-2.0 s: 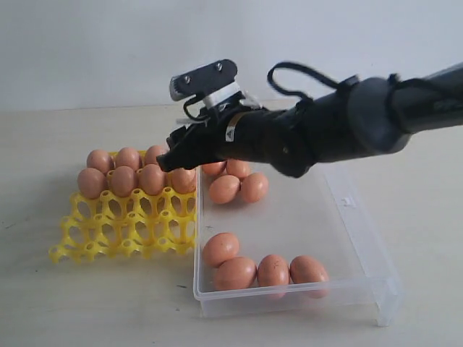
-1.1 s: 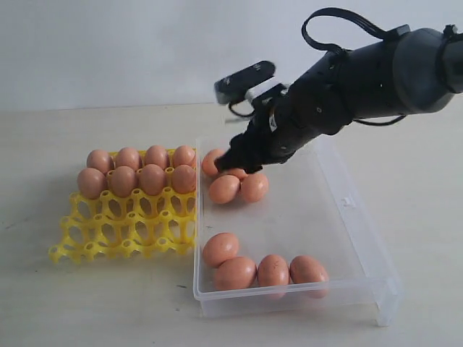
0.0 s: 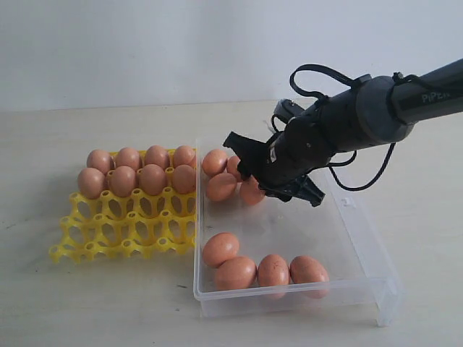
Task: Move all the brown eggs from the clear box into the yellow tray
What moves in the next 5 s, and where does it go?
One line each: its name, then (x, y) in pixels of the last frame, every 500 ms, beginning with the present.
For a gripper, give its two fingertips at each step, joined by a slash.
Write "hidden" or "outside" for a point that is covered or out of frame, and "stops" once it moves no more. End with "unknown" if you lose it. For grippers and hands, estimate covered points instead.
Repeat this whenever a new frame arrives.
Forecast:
brown egg: (252, 190) (223, 180) (83, 156) (85, 174) (86, 193) (87, 203) stops
brown egg: (221, 187) (219, 185) (217, 191) hidden hidden hidden (216, 191) (216, 191) (216, 193) (202, 179) (138, 134)
robot's right gripper: (247, 176)/(271, 192) (237, 147)/(264, 155) (60, 165)/(91, 151) (58, 183)/(86, 167) (63, 189)/(90, 173) (64, 183)/(96, 165) (210, 154)/(240, 139) (217, 193)/(244, 178) (206, 199)/(232, 185) (210, 192)/(232, 175) (114, 163)/(140, 141)

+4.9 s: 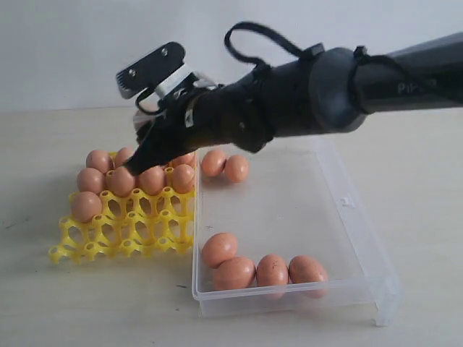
brown egg: (146, 121) (106, 185) (113, 198) (115, 203) stops
brown egg: (219, 249) (219, 249) (219, 249) (219, 249) (219, 246) (219, 244) (228, 237) (229, 180) hidden hidden hidden
brown egg: (234, 275) (234, 275) (234, 275) (233, 274) (231, 272) (229, 270) (226, 267) (221, 257) (216, 252) stops
brown egg: (272, 275) (272, 275) (272, 275) (271, 275) (268, 275) (265, 275) (261, 274) (250, 271) (244, 268) stops
robot's right gripper: (145, 144)/(170, 124) (96, 202)/(123, 182) (90, 205)/(126, 179) (189, 202)/(227, 185) (208, 227)/(250, 227) (201, 241)/(239, 244) (208, 235)/(245, 234) (220, 180)/(254, 170) (152, 134)/(187, 122) (130, 188)/(158, 167) (133, 199)/(158, 174)

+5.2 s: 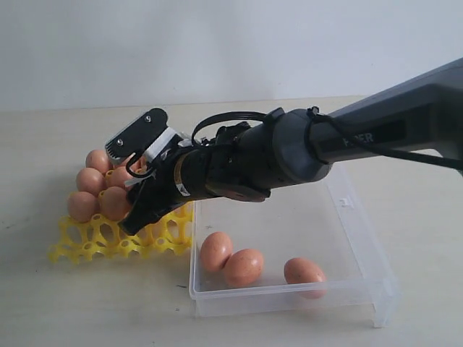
brown egg: (216, 252) (216, 252) (216, 252) (224, 250) (200, 180) hidden hidden hidden (179, 200) stops
brown egg: (243, 267) (243, 267) (243, 267) (251, 273) (251, 273) (237, 263) (227, 255) (220, 248) (215, 244) (215, 244) (223, 242)
robot's right gripper: (133, 201)/(160, 175) (202, 178)/(243, 165) (206, 233)/(247, 234) (206, 247)/(239, 249) (194, 174)/(226, 166) (150, 184)/(176, 165) (151, 195)/(178, 172) (176, 170)/(214, 155) (194, 225)/(233, 221) (194, 230)/(232, 224) (203, 238)/(240, 232)

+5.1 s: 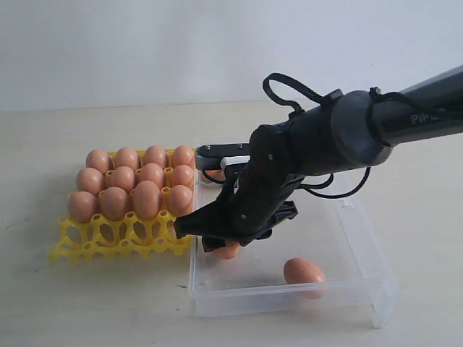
brown egg: (225, 241) hidden (104, 166) (67, 191) (64, 203) (68, 218) (73, 234) stops
brown egg: hidden (236, 168) (236, 168) hidden hidden hidden hidden (236, 168) (236, 168) (240, 167) (257, 163)
robot's right gripper: (206, 246)/(238, 241) (186, 172)/(217, 162) (63, 188)/(93, 164) (51, 209)/(80, 189) (47, 222)/(76, 202) (48, 226)/(79, 205) (63, 190)/(102, 169) (229, 155)/(264, 141) (231, 145)/(263, 156) (231, 162)/(256, 168) (225, 129)/(251, 125)

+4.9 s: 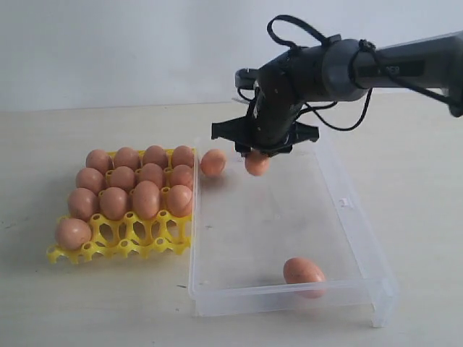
brown egg: (257, 163) hidden (88, 184) hidden hidden hidden (111, 229) stops
brown egg: (305, 277) (305, 277) (305, 277) (305, 277) (305, 277) (305, 277) (305, 277) (305, 276) (306, 273) (312, 266) (307, 267)
robot's right gripper: (245, 153)/(271, 154) (122, 177)/(149, 158) (57, 207)/(86, 185) (65, 220)/(91, 196) (75, 212)/(100, 191) (81, 182)/(116, 157) (207, 136)/(243, 142) (203, 142)/(233, 155) (201, 142)/(230, 156) (201, 133)/(231, 146) (207, 137)/(237, 150)

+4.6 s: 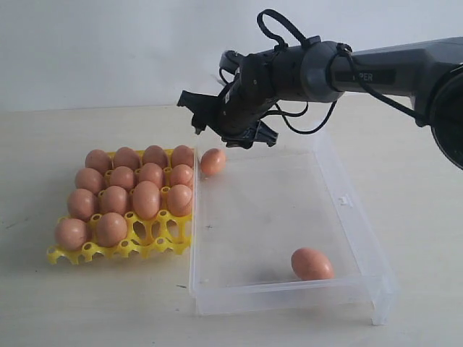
brown egg: (213, 163) (219, 163) (225, 164) (190, 147) (164, 156) (150, 185) (139, 210) (141, 217) (143, 225) (144, 229) (144, 229)
brown egg: (313, 266) (306, 267) (299, 268) (287, 250) (271, 227) (251, 204) (234, 184) (226, 179) (218, 174) (213, 172) (213, 173)
robot's right gripper: (201, 132)/(231, 145) (209, 144)/(238, 156) (213, 153)/(237, 160) (193, 123)/(220, 118) (134, 169)/(159, 151) (124, 205)/(147, 186) (127, 208)/(150, 190) (119, 200)/(149, 180) (198, 145)/(235, 150) (215, 155)/(247, 152) (205, 165)/(232, 159)

